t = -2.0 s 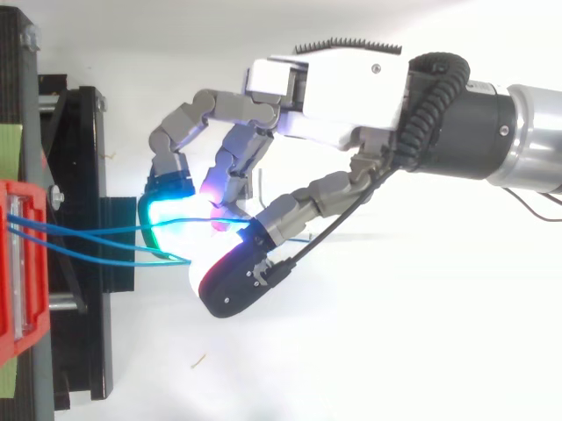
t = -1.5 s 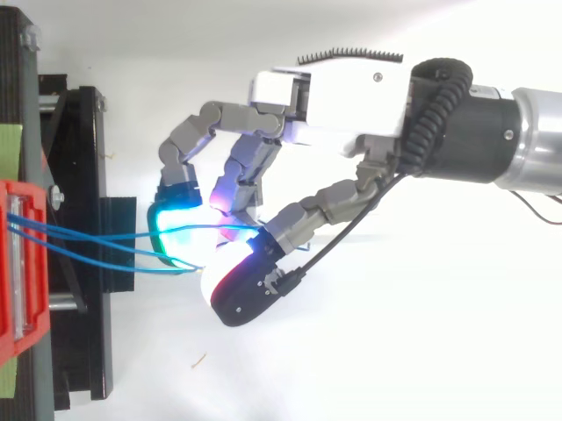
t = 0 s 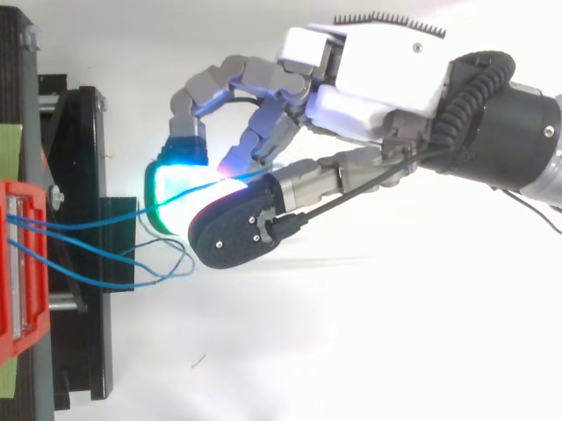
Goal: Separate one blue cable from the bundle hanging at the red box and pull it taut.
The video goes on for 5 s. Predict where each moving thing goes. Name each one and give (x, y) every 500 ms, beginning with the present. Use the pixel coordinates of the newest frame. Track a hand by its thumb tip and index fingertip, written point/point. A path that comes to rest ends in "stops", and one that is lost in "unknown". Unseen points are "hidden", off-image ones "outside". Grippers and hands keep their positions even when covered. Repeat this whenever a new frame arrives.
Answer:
blue cable: (151, 208) (145, 218) (143, 213) (143, 208) (144, 214) (144, 225) (144, 230) (146, 239) (147, 243) stops
blue cable: (136, 264) (138, 264) (140, 258) (138, 254) (138, 254) (138, 263) (138, 266) (137, 273) stops
robot hand: (191, 241)/(174, 232) (192, 230)/(176, 242) (190, 196)/(180, 229) (193, 182)/(188, 217) (192, 190)/(191, 216) (192, 205)/(189, 225) (191, 213)/(188, 231) (193, 230)/(185, 246) (198, 247)/(187, 251) (200, 256)/(188, 254) (200, 258)/(188, 255)

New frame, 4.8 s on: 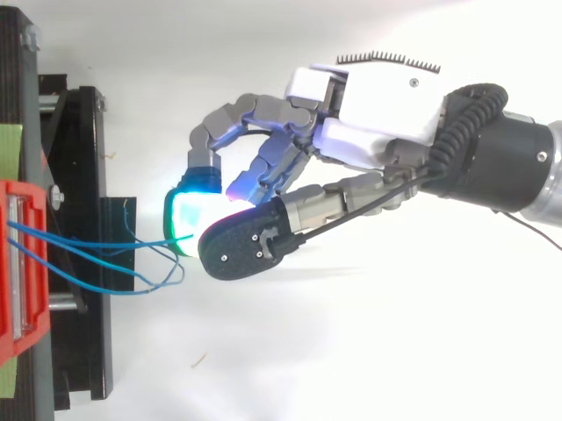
blue cable: (148, 245) (148, 246) (148, 246) (148, 247) (161, 256) (186, 275) (179, 284) (181, 283) (185, 285) (199, 306) (202, 326)
blue cable: (136, 275) (136, 275) (136, 275) (135, 275) (135, 275) (136, 282) (127, 309) (128, 307) (132, 303) (138, 304) (130, 304)
blue cable: (136, 293) (136, 293) (136, 293) (135, 294) (136, 298) (138, 311) (133, 330) (134, 328) (136, 326) (142, 325) (138, 321)
robot hand: (198, 255)/(188, 254) (203, 261)/(189, 255) (200, 261)/(188, 255) (197, 261)/(188, 254) (207, 269)/(200, 260) (219, 290)/(214, 277) (200, 305)/(190, 288) (200, 304)/(191, 287) (211, 304)/(204, 287) (249, 324)/(244, 308) (261, 336)/(248, 331)

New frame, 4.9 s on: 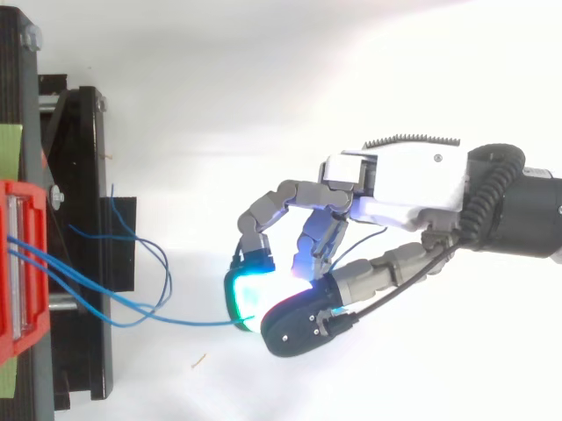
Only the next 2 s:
blue cable: (202, 324) (200, 335) (199, 341) stops
robot hand: (262, 333)/(250, 329) (257, 349)/(240, 342) (255, 359)/(234, 349) stops

